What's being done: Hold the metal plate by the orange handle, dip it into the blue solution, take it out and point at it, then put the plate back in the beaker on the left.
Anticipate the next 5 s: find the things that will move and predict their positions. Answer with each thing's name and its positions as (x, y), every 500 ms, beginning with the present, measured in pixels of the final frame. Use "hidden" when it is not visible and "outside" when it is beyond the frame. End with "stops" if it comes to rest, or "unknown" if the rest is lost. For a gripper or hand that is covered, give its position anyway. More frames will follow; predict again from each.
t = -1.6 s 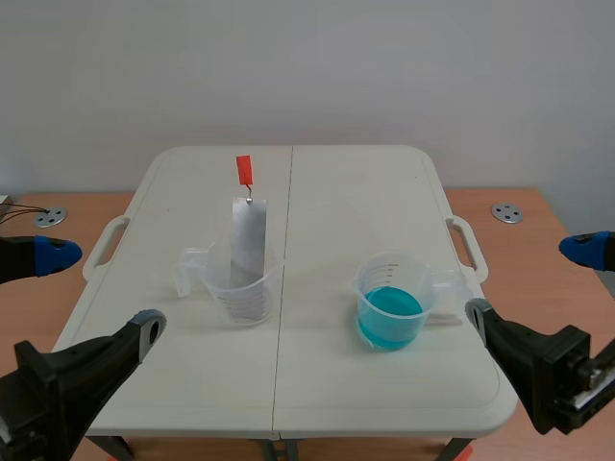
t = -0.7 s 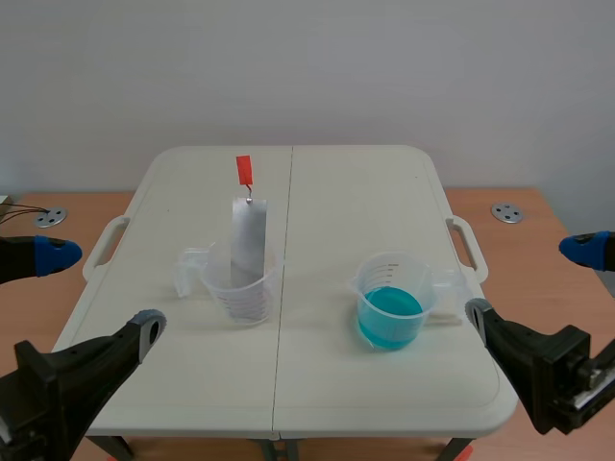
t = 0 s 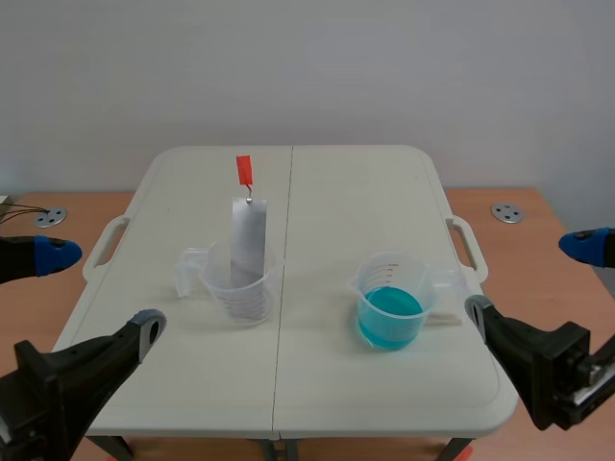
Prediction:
metal plate with orange handle: (248, 247) (248, 247) (248, 247) (248, 247) (248, 247) (248, 247) (248, 247) (248, 247) (247, 247) (242, 247) (235, 240)
robot's left gripper: (121, 281) (120, 287) (81, 386) outside outside outside outside outside stops
robot's right gripper: (528, 267) (496, 226) (423, 192) (354, 166) (306, 159) (261, 147) (235, 159) (225, 162) (221, 169) (221, 168) (216, 167)

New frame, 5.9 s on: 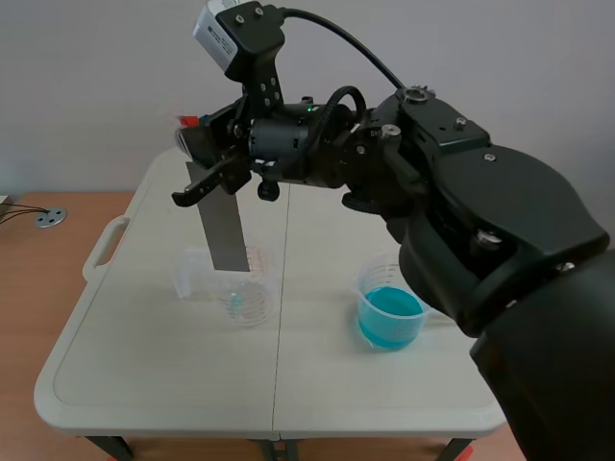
metal plate with orange handle: (217, 206) (211, 167) (254, 123) (331, 135) (376, 147) (421, 158) (430, 161) stops
robot's left gripper: outside outside outside outside (30, 346) (170, 241) (266, 233) (323, 241) (337, 237) (337, 237) (266, 201)
robot's right gripper: (184, 134) (169, 69) (208, 6) (324, 28) (411, 40) (425, 52) (436, 56) stops

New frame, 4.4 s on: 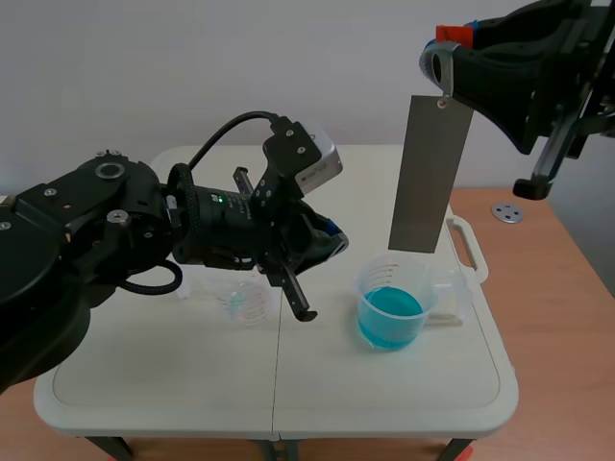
metal plate with orange handle: (430, 160) (430, 160) (432, 168) (437, 181) (422, 217) (407, 252) (398, 273) stops
robot's left gripper: (337, 237) (302, 208) (100, 206) outside outside outside outside stops
robot's right gripper: (436, 55) (436, 56) (443, 64) (451, 87) (422, 132) (394, 192) (387, 216) stops

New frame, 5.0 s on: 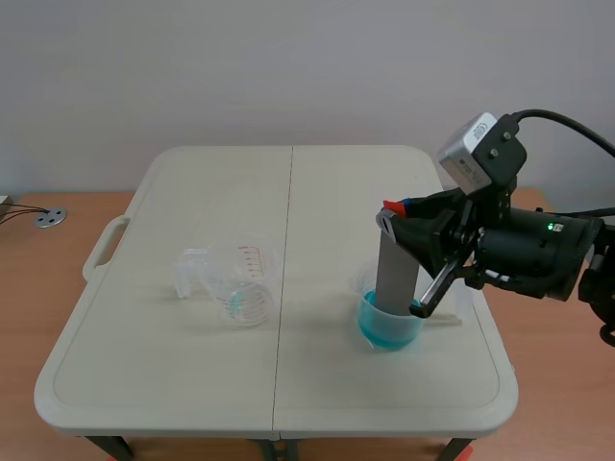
metal plate with orange handle: (398, 272) (408, 257) (423, 229) (429, 202) (427, 181) (425, 159) (425, 155) stops
robot's left gripper: outside outside outside outside (36, 238) (201, 252) (295, 242) (329, 233) (332, 238) (242, 186) outside
robot's right gripper: (386, 214) (398, 200) (419, 155) (438, 92) (433, 51) (432, 46) stops

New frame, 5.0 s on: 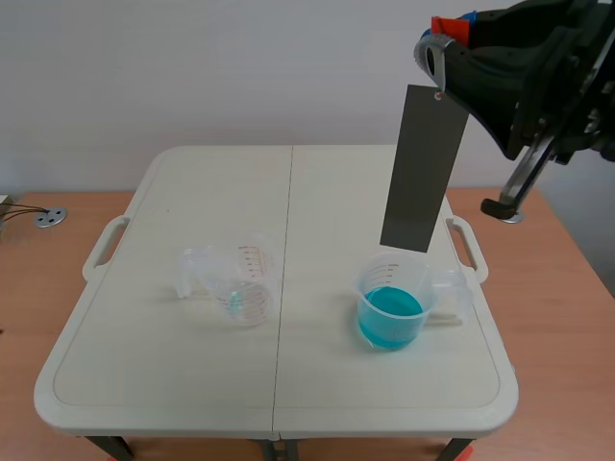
metal plate with orange handle: (425, 154) (410, 124) (346, 102) (283, 89) (231, 109) (222, 132) (213, 155) (208, 180) (214, 211) (218, 239) (224, 255)
robot's right gripper: (432, 43) (411, 4) outside outside outside (158, 37) (159, 67) (171, 91) (176, 138) (183, 166) (190, 190)

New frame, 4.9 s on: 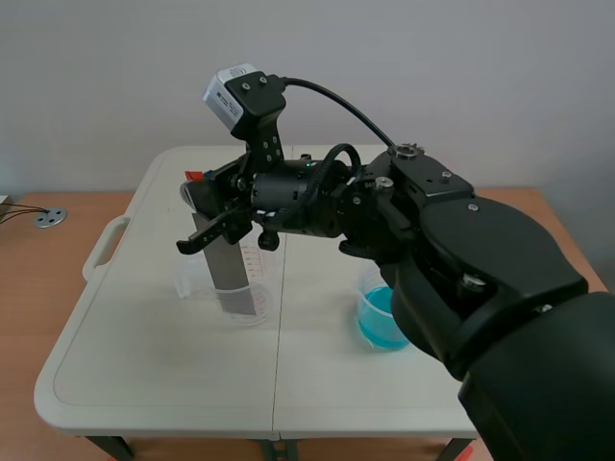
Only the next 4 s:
metal plate with orange handle: (223, 255) (227, 258) (231, 262) (254, 246) stops
robot's left gripper: outside outside outside outside outside outside outside (76, 280) (81, 283)
robot's right gripper: (189, 186) (194, 198) (196, 200) (239, 160) (296, 123) (355, 169) (421, 241) (443, 295) (443, 297)

